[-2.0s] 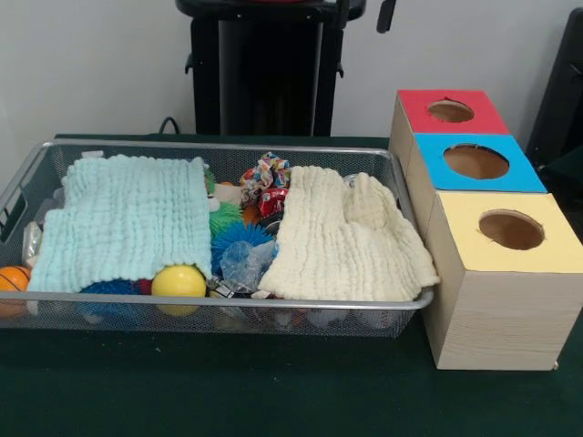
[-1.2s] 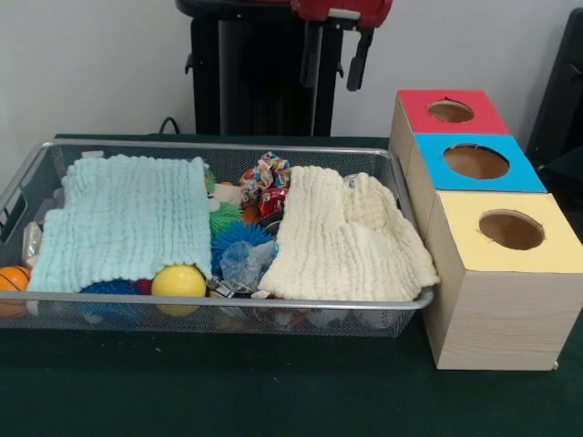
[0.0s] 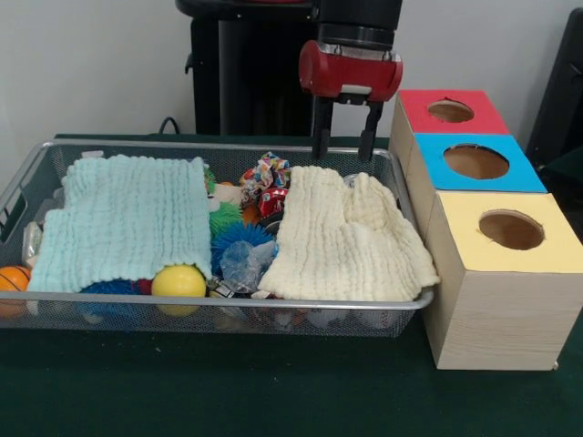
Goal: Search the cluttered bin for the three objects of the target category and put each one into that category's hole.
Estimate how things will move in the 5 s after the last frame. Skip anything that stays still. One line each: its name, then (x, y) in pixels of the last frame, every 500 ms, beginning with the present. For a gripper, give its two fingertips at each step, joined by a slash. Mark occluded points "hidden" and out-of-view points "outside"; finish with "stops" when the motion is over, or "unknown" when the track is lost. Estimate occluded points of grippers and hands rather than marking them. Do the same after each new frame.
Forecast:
gripper: (354, 159)/(323, 158) (356, 192)/(325, 192) (356, 218)/(324, 219) (333, 240)/(301, 242) (333, 258)/(301, 262) (334, 273)/(300, 278) (336, 282)/(303, 288) (336, 280)/(303, 288) (327, 278)/(309, 282) (328, 278)/(309, 282) (325, 273)/(318, 274)

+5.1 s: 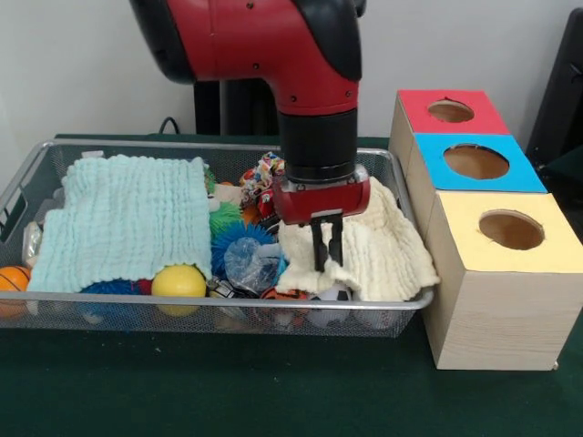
cream cloth: (351, 236) (371, 234) (362, 220) (341, 206) (335, 190) (346, 178) stops
gripper: (326, 269)/(325, 269) (377, 254)/(377, 254) (351, 219)/(351, 219) (308, 151)/(308, 151) (312, 135)/(312, 135) (334, 127)/(334, 127) (338, 122)/(334, 123) (341, 120)/(314, 127) (343, 150)/(316, 156) (372, 190)/(342, 196) (363, 213)/(332, 217)

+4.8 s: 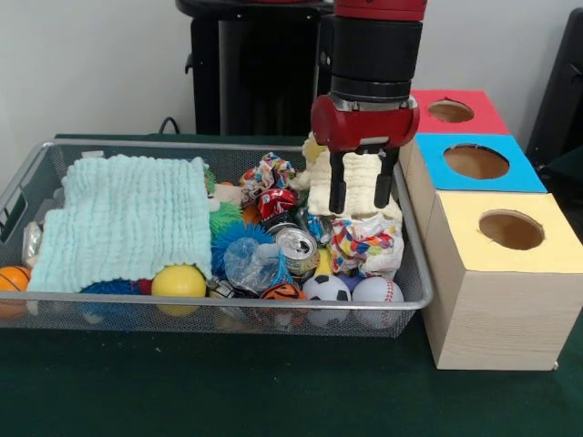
crushed clear plastic bottle: (256, 264) (256, 264) (256, 264) (256, 267) (257, 272) (258, 277) (260, 276) (268, 276) (276, 276) (276, 275) (266, 275)
gripper: (373, 205)/(342, 210) (337, 225)/(305, 228) (294, 232)/(261, 233) (275, 244)/(241, 246) (267, 262)/(234, 264) (268, 271)/(234, 275) (284, 282)/(249, 288) (303, 291)/(268, 299) (318, 292)/(284, 300) stops

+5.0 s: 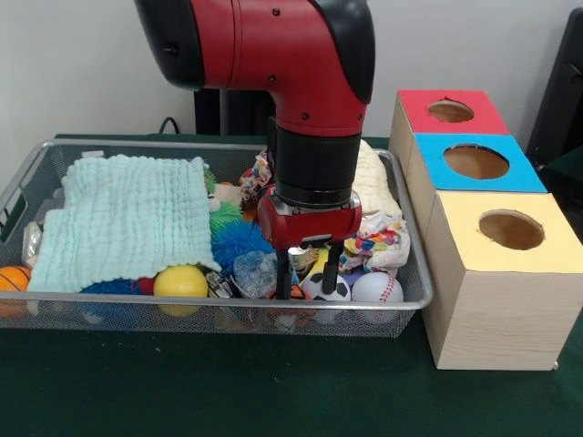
orange plush tiger: (291, 308) (286, 307) (281, 306) (274, 307) (268, 309) stops
gripper: (320, 293)/(288, 299) (310, 293)/(278, 298) (298, 290)/(267, 294) (294, 291)/(262, 296) (270, 302)/(237, 306) (274, 309)/(242, 314) (273, 308)/(240, 313) (274, 313)/(240, 318) (279, 315)/(245, 321) (281, 316)/(246, 323) (269, 321)/(264, 322)

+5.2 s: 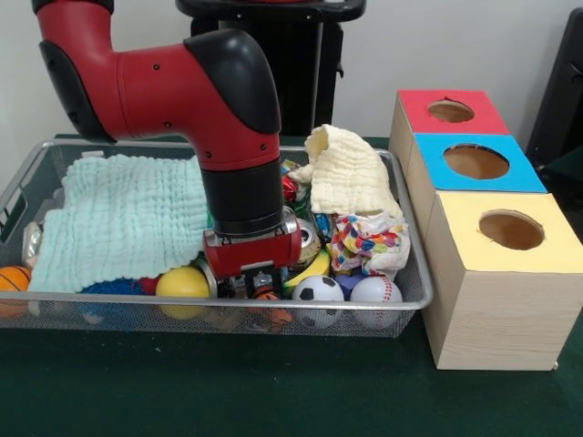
orange plush tiger: (269, 310) (274, 297) (284, 247) (312, 197) (364, 155) (388, 132) (397, 113) (408, 90) (422, 78) (440, 77) (445, 76)
crushed clear plastic bottle: (258, 284) (260, 274) (262, 244) (267, 239) (262, 253) (260, 259) stops
gripper: (269, 321)/(264, 323) (271, 318)/(266, 319) (287, 263)/(282, 264) (292, 213)/(287, 215) (352, 177)/(347, 179) (390, 142)/(385, 144) (400, 131)/(396, 133) (408, 100)/(405, 103) (423, 80)/(420, 83) (439, 81)/(436, 84) (448, 80)/(445, 83)

